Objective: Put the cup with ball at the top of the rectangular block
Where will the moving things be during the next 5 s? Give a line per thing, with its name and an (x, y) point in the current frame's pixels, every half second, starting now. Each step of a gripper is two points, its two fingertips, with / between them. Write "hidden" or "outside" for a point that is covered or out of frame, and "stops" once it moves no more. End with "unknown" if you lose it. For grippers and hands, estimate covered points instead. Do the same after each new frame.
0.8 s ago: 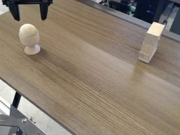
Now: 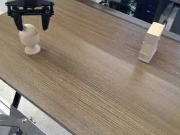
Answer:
wooden egg cup with ball: (30, 39) (29, 38) (29, 38) (34, 31) (40, 24) (62, 16) (96, 9) (129, 1) (142, 2) (149, 4) (157, 7)
black robot gripper: (21, 30)/(45, 30) (19, 32)/(42, 31) (16, 33)/(39, 32) (21, 27)/(45, 25) (27, 21)/(50, 18) outside outside outside outside outside outside

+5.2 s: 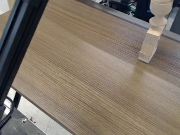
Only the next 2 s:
wooden egg cup with ball: (160, 8) (159, 12) (158, 14) (160, 14) (159, 14)

